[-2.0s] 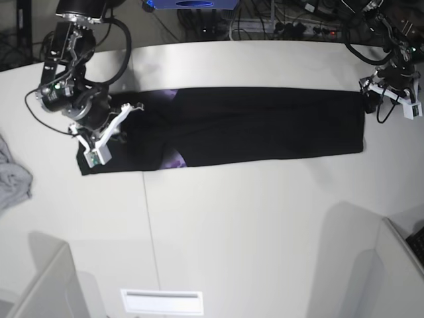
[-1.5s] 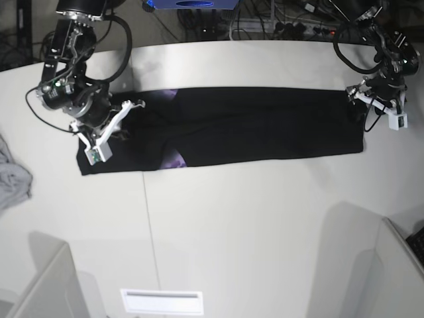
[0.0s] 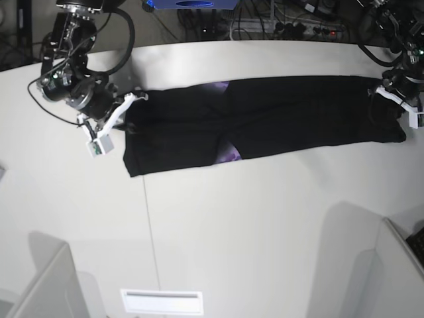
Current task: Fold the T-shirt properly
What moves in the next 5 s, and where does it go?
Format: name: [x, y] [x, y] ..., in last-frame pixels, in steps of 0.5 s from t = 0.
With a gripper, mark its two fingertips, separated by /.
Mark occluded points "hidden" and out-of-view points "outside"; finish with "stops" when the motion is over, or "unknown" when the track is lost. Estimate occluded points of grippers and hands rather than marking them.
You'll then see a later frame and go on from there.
black T-shirt with sun print: [258, 121] [240, 122] [229, 123] [225, 123] stops
robot's left gripper: [391, 119]/[388, 119] [331, 116]/[328, 116] [284, 117]/[281, 116] [265, 130]/[263, 129] [263, 130]/[260, 129] [259, 127]/[256, 126] [259, 123]/[256, 123] [256, 126]/[253, 125] [256, 128]/[254, 127] [261, 127]/[247, 125] [262, 127]/[245, 124]

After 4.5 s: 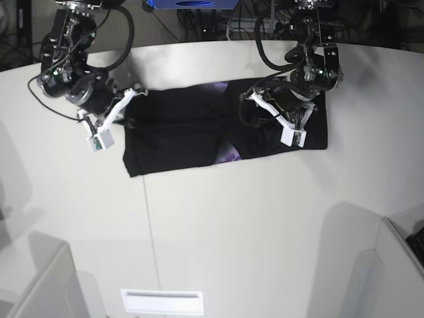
black T-shirt with sun print: [223, 123] [223, 123] [223, 123] [223, 123] [223, 123] [223, 123] [223, 123] [223, 123] [232, 127] [246, 126] [257, 126]
robot's left gripper: [261, 127]/[247, 125] [262, 127]/[245, 124] [298, 113]/[298, 113] [305, 111]/[305, 111] [383, 88]/[383, 89] [378, 87]/[377, 87] [358, 103]/[358, 103] [342, 108]/[341, 108] [313, 115]/[313, 115] [306, 118]/[306, 118] [306, 116]/[306, 116]
robot's right gripper: [140, 130]/[140, 130] [140, 130]/[139, 130] [140, 131]/[140, 131] [135, 144]/[134, 144] [141, 155]/[120, 152] [145, 149]/[127, 143] [161, 139]/[147, 136] [152, 139]/[150, 139] [177, 154]/[174, 154] [215, 146]/[213, 147] [242, 147]/[239, 147]

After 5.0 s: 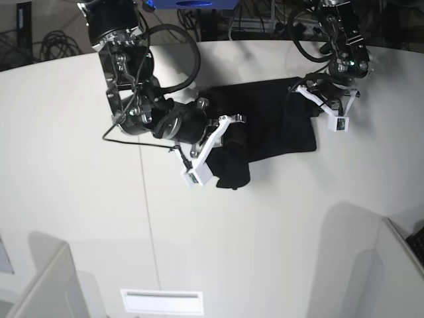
black T-shirt with sun print: [257, 126] [261, 125] [263, 124] [264, 124] [265, 123] [265, 121] [267, 120] stops
robot's left gripper: [306, 116]/[306, 116] [306, 114]/[306, 114] [307, 112]/[306, 112] [306, 113]/[306, 113] [323, 99]/[323, 99] [362, 82]/[361, 82] [361, 82]/[360, 82] [361, 85]/[360, 85] [318, 113]/[318, 113] [314, 109]/[314, 109] [320, 109]/[320, 109]
robot's right gripper: [242, 147]/[239, 147] [260, 139]/[257, 139] [272, 138]/[269, 138] [279, 134]/[277, 135] [277, 127]/[275, 127] [298, 121]/[275, 127] [329, 108]/[307, 122] [323, 141]/[304, 154] [214, 150]/[213, 150] [201, 143]/[200, 143] [202, 141]/[201, 142]

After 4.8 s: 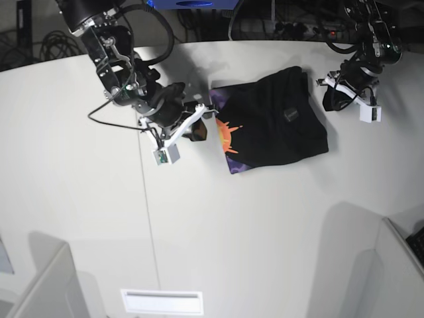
black T-shirt with sun print: [270, 121] [270, 121] [270, 121] [269, 120] [267, 116] [265, 113] [243, 115] [222, 117] [213, 120] [209, 122] [208, 123]
robot's left gripper: [325, 110]/[325, 110] [360, 112]/[340, 115] [322, 113]/[299, 119] [307, 113]/[299, 115] [308, 111]/[303, 111] [294, 121]/[289, 118] [255, 143]/[252, 137] [228, 149]/[227, 143] [215, 148]/[215, 142] [206, 154]/[206, 148] [197, 195]/[198, 160]
robot's right gripper: [203, 143]/[202, 143] [202, 139]/[201, 139] [202, 139]/[201, 139] [201, 139]/[201, 139] [192, 137]/[191, 137] [139, 129]/[138, 129] [116, 120]/[115, 120] [105, 131]/[105, 131] stops

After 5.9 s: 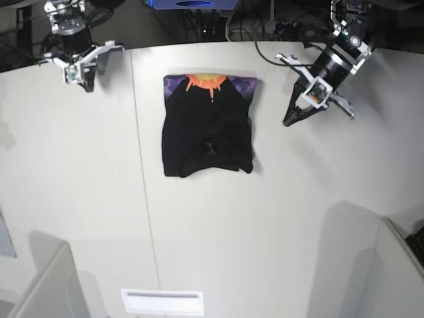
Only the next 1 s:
robot's left gripper: [288, 127]/[288, 127] [306, 36]/[306, 36] outside
robot's right gripper: [89, 95]/[89, 95] [101, 48]/[100, 48] outside

